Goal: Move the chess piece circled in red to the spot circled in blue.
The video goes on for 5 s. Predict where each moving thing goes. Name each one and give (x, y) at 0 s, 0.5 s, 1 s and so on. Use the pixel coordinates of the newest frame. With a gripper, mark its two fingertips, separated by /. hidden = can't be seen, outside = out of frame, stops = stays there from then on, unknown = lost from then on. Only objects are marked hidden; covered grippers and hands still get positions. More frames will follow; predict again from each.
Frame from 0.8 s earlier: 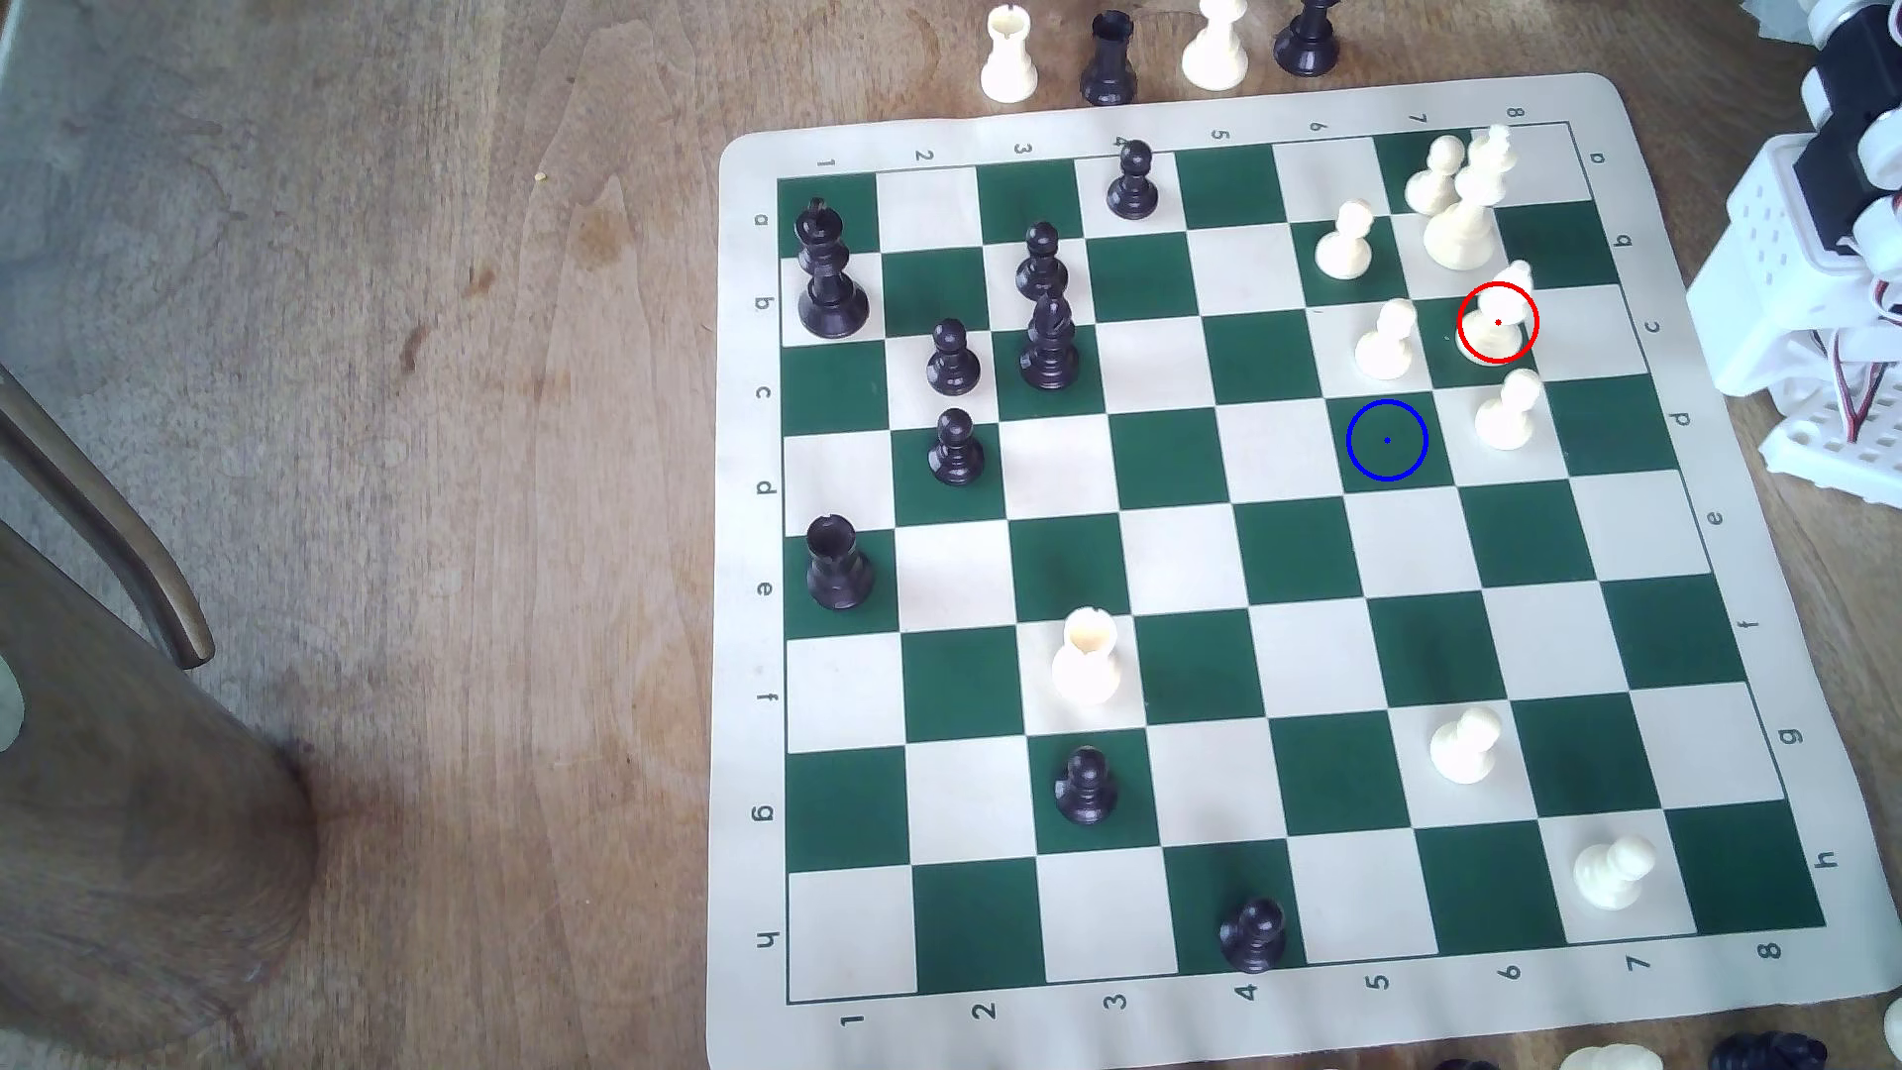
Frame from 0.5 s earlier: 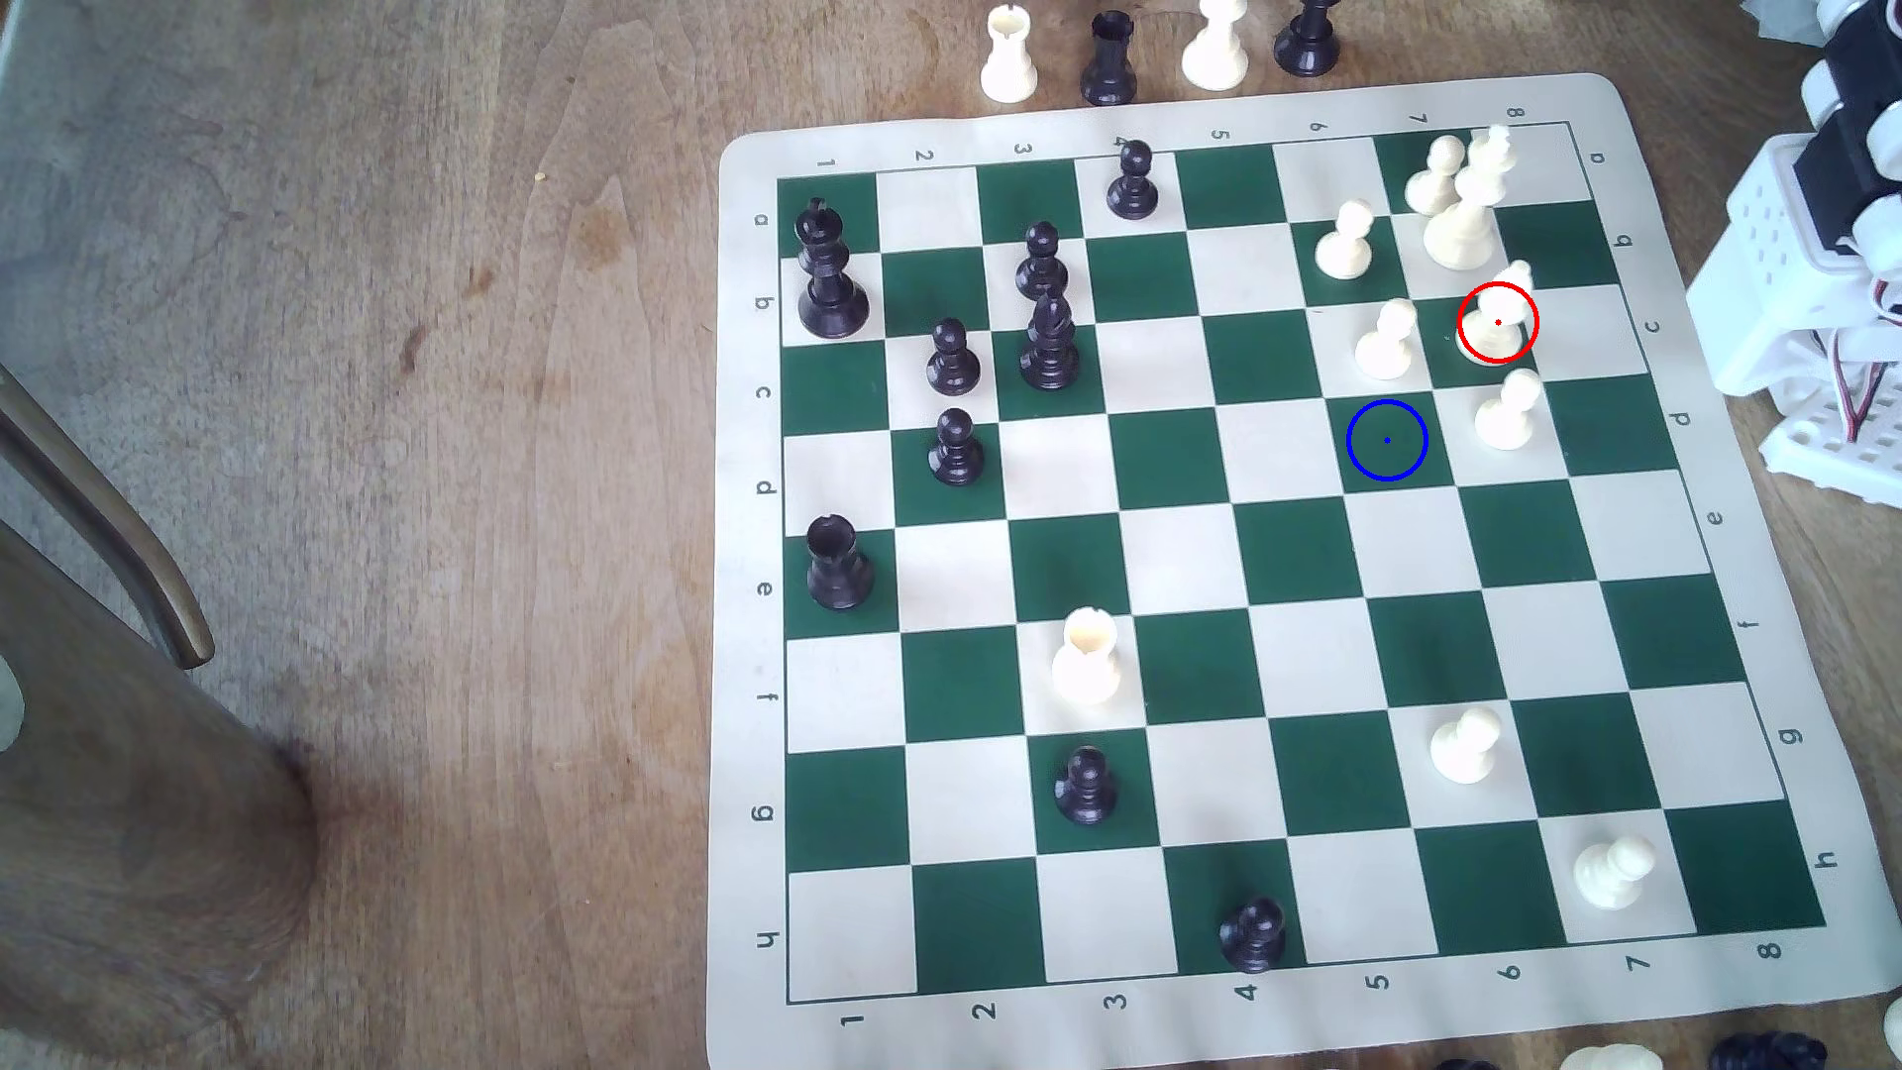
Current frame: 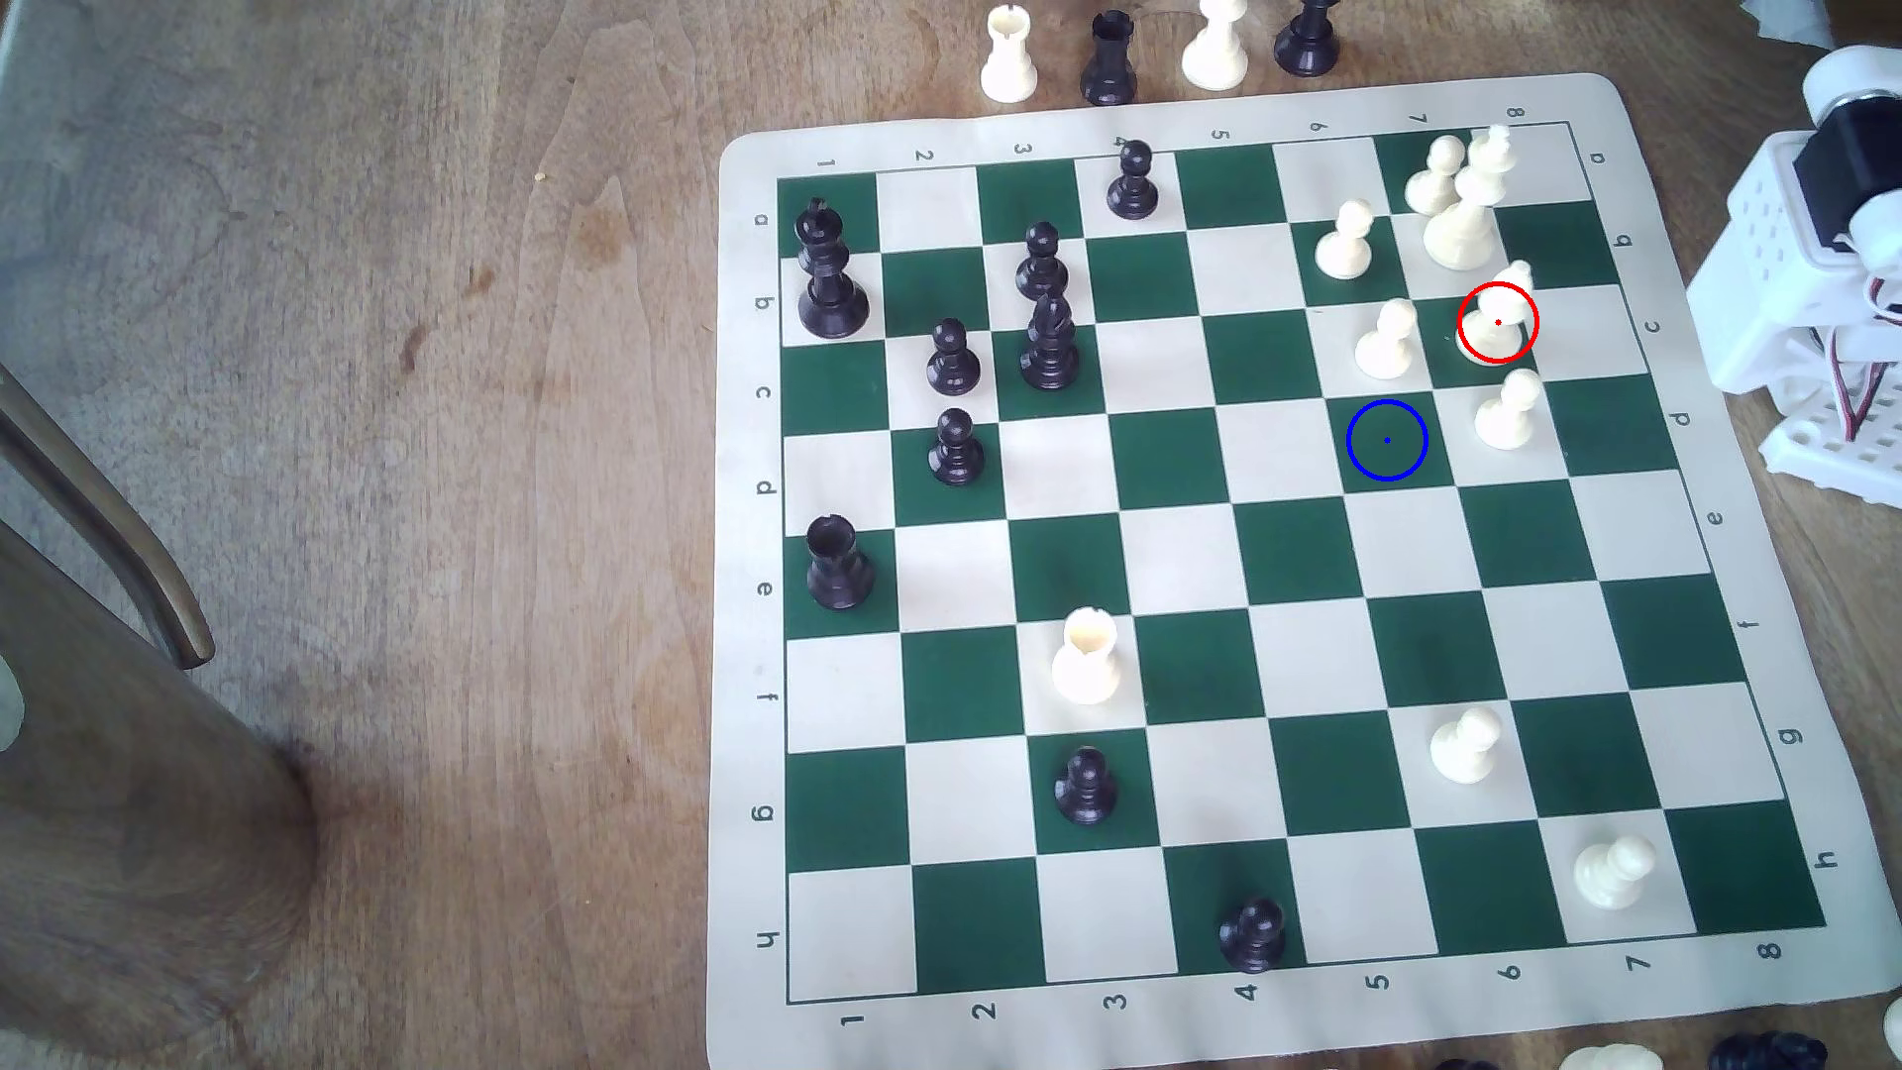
gripper: outside outside outside (1425, 40)/(1446, 10) (1545, 225)/(1566, 180) (1521, 290)/(1538, 246) (1511, 307)/(1526, 265) (1484, 329)/(1499, 288) (1480, 332)/(1494, 297) (1472, 331)/(1483, 303) (1472, 330)/(1480, 310)

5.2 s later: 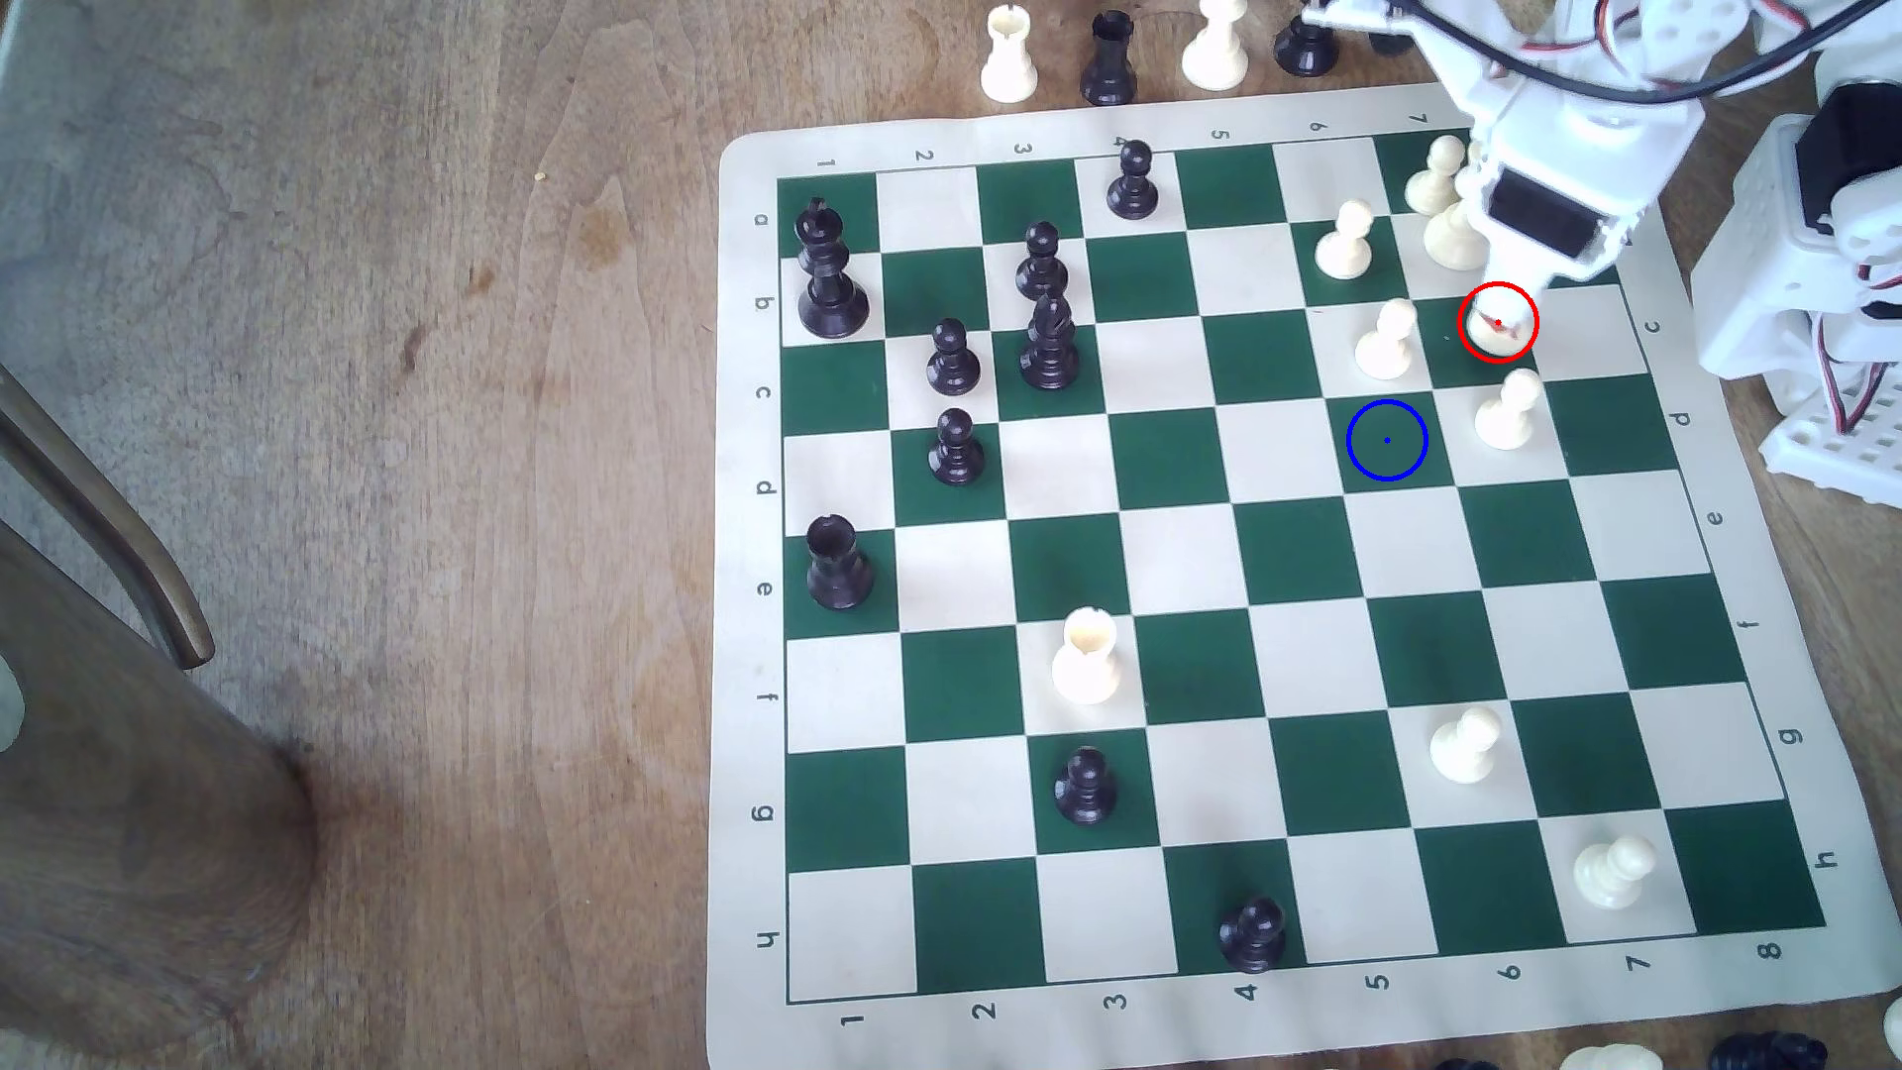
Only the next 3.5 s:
white chess bishop: (1507, 300) (1468, 329) (1428, 357) (1414, 382) (1405, 407) stops
gripper: (1484, 323)/(1492, 303) (1469, 229)/(1477, 207) (1416, 371)/(1418, 347) (1400, 434)/(1401, 409) (1397, 443)/(1398, 419) (1384, 445)/(1387, 421) stops

